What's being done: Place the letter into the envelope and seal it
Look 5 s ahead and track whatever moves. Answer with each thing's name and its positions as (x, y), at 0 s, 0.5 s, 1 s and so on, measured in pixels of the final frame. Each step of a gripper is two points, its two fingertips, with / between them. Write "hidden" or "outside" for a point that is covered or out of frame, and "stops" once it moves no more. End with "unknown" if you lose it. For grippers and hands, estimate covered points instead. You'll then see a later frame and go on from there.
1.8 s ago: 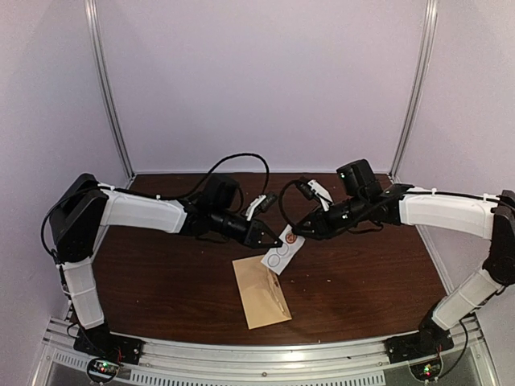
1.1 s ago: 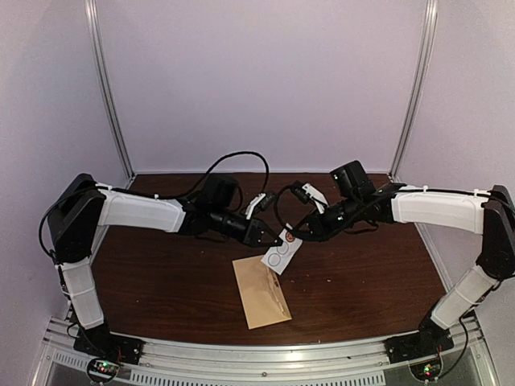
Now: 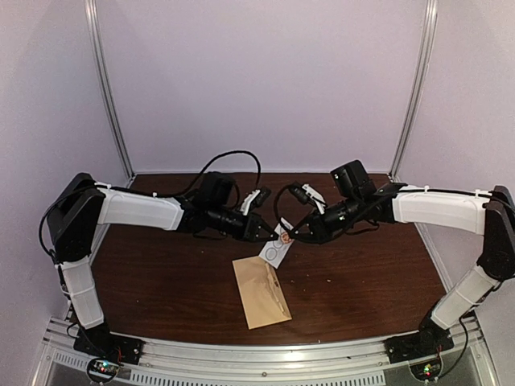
tan envelope: (261, 291) (261, 291) (261, 291) (261, 291) (261, 291) (261, 292) (259, 297) (256, 306) (260, 318) stops
white sticker sheet: (278, 244) (248, 232) (234, 234) (232, 240) (232, 240) (232, 240) hidden (232, 240) stops
round copper seal sticker: (286, 237) (289, 236) (292, 233) (294, 233) (296, 236) (293, 246) (281, 267) (270, 282) (266, 297) (264, 296) (263, 302)
robot's left gripper: (277, 237)/(277, 237) (246, 221)/(246, 221) (221, 228)/(228, 227) (214, 213)/(226, 214) (276, 243)/(281, 244) (279, 260)/(282, 262) (269, 271)/(271, 272) (249, 283)/(251, 283) (243, 294)/(245, 295) (251, 298)/(252, 298) (251, 309)/(252, 309)
robot's right gripper: (290, 236)/(290, 236) (293, 231)/(293, 231) (294, 229)/(294, 229) (300, 231)/(300, 231) (303, 229)/(303, 229) (300, 243)/(300, 243) (283, 270)/(283, 270) (275, 278)/(275, 278) (270, 295)/(270, 295) (268, 295)/(268, 295) (267, 301)/(267, 301)

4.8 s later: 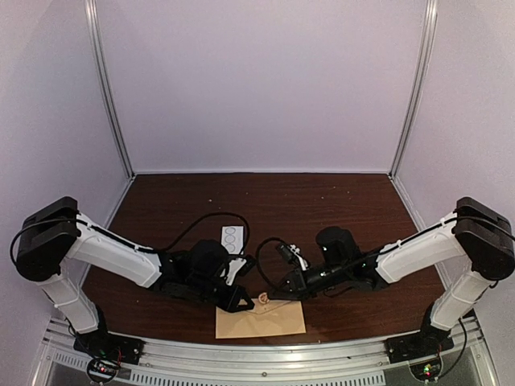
round copper seal sticker: (264, 298) (262, 310) (259, 316) (256, 314) (257, 315) stops
robot's right gripper: (268, 297)/(268, 297) (266, 308)/(266, 308) (263, 315)/(263, 315) (260, 313)/(260, 313) (261, 314)/(261, 314) stops

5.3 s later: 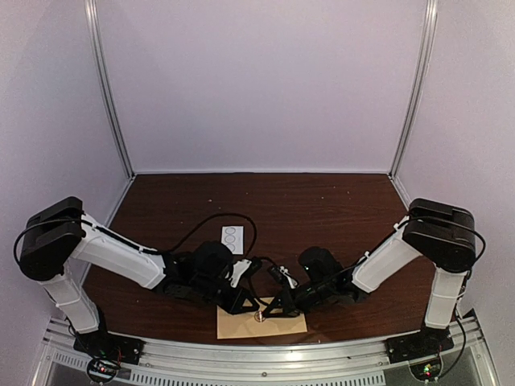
robot's left gripper: (258, 308)/(258, 308) (259, 312)/(259, 312) (258, 314)/(258, 314) (258, 314)/(258, 314) (258, 314)/(258, 314) (257, 315)/(257, 316) stops

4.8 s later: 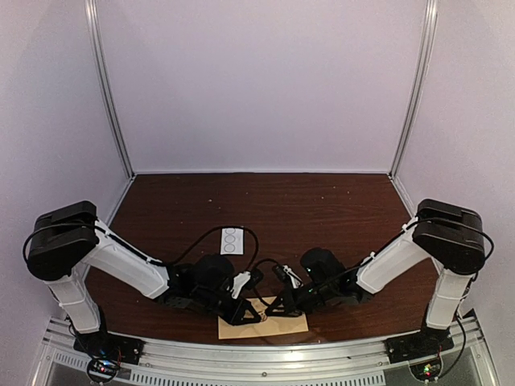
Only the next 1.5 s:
robot's left gripper: (259, 319)/(259, 319) (248, 305)/(251, 307) (229, 234)/(250, 242) (156, 193)/(177, 191)
robot's right gripper: (267, 312)/(267, 312) (269, 302)/(269, 302) (269, 243)/(284, 240) (338, 182)/(360, 186)

